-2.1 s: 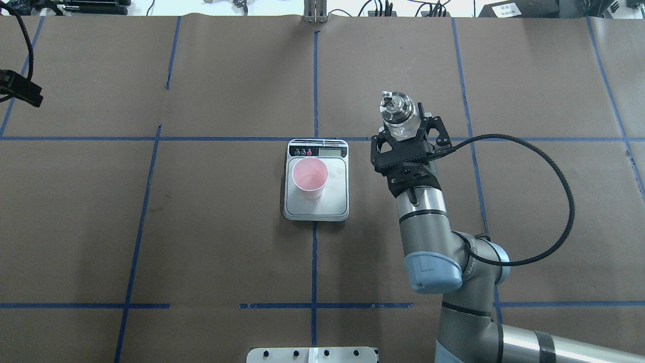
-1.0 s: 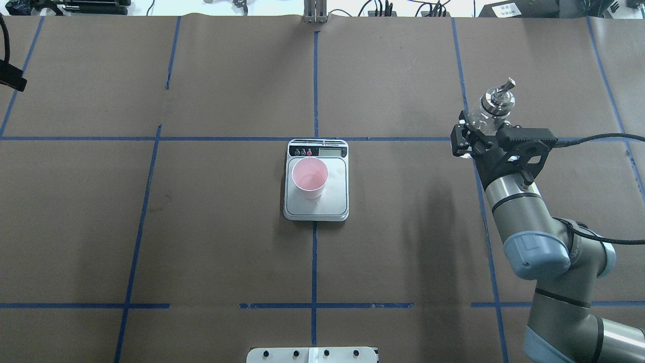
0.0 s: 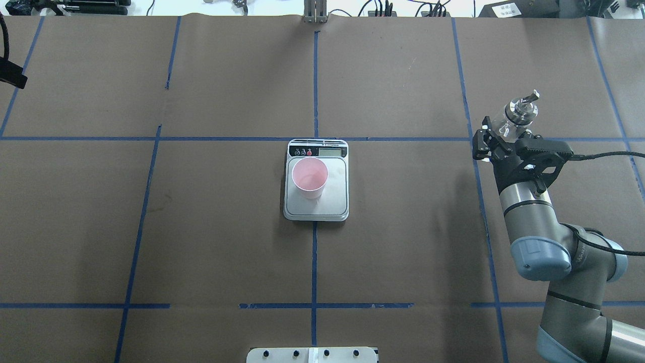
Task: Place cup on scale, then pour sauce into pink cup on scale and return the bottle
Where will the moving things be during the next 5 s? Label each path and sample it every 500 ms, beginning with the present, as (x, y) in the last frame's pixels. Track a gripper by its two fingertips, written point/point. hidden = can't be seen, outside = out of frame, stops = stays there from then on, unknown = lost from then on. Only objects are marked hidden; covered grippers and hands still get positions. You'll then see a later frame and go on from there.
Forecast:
clear glass sauce bottle with metal spout: (508, 127) (504, 134) (496, 146) (495, 150) (496, 153) (497, 153) (497, 153) (497, 153) (496, 155) (493, 158) (490, 164)
robot's right gripper: (489, 120)/(517, 123) (484, 128)/(513, 130) (477, 138)/(505, 140) (475, 145)/(502, 146) (478, 146)/(506, 147) (479, 145)/(506, 146) (479, 145)/(506, 146) (479, 145)/(506, 147) (478, 146)/(506, 148) (475, 149)/(506, 151) (472, 152)/(511, 154)

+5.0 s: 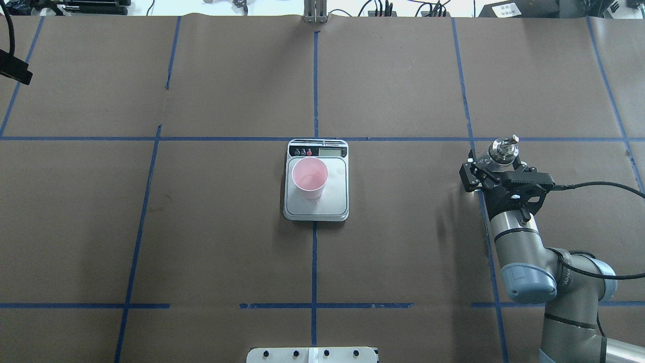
robot's right gripper: (472, 152)/(511, 154) (470, 154)/(508, 155) (469, 158)/(508, 160) (469, 164)/(509, 164) (469, 171)/(509, 171) (476, 180)/(517, 179) (484, 186)/(526, 184) (506, 179)/(551, 177) (527, 160)/(574, 159) (567, 120)/(619, 118) (620, 83)/outside

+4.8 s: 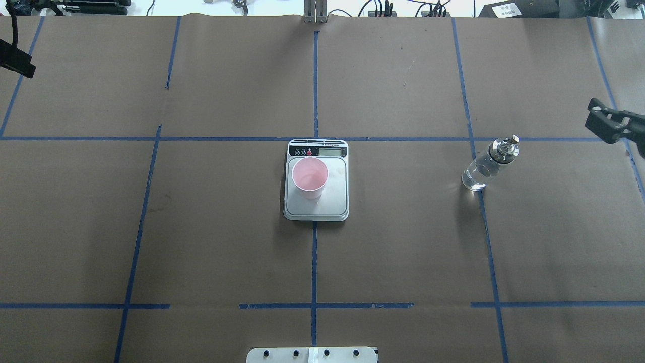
robot's left gripper: outside/(30, 71) outside/(31, 69) outside/(20, 61) outside outside outside outside outside outside stops
robot's right gripper: (602, 95)/outside outside outside outside outside outside outside outside outside outside outside

